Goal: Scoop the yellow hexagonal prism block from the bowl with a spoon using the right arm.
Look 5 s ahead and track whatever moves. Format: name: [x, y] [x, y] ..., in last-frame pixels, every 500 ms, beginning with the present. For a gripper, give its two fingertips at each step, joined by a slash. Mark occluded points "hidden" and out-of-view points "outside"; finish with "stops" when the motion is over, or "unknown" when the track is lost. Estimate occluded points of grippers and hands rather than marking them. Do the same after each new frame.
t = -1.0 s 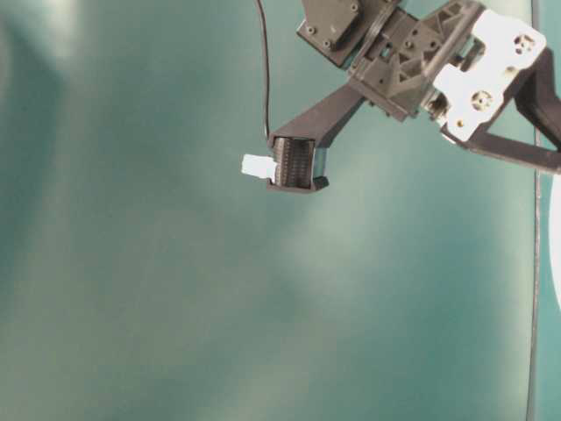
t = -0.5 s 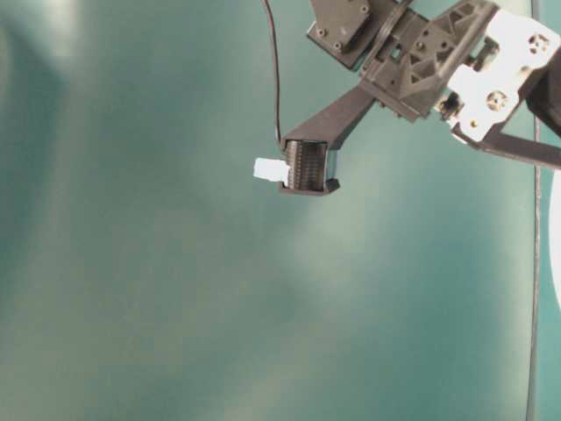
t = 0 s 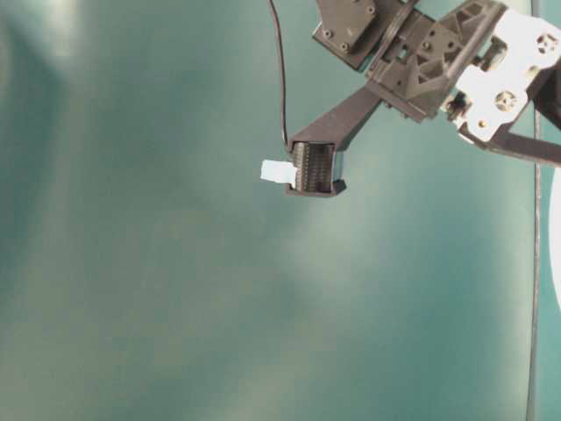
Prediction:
red plastic spoon: hidden hidden hidden hidden [555, 178] [525, 158] [516, 124] [517, 115] [537, 104] [548, 103] [555, 106]
robot's right gripper: outside outside outside outside [558, 192]/[541, 188] [478, 139]/[474, 139] [461, 99]/[462, 99] [466, 104]/[466, 102] [511, 101]/[503, 98] [547, 112]/[534, 108] [557, 109]/[543, 105]

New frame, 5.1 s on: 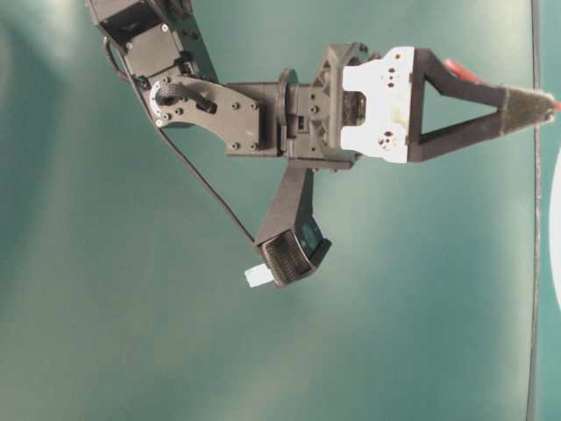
red plastic spoon: [557, 106] [490, 89] [520, 115] [544, 103] [558, 96] hidden [523, 140] [464, 170] [406, 185] [371, 179] [370, 179]
yellow hexagonal prism block: hidden hidden hidden hidden hidden hidden hidden hidden [419, 252] [384, 246] [383, 246]
robot's right gripper: [556, 109]/[543, 105] outside outside outside outside outside [556, 215]/[543, 204] [448, 188]/[444, 183] [353, 177]/[358, 173] [335, 159]/[341, 157] unknown

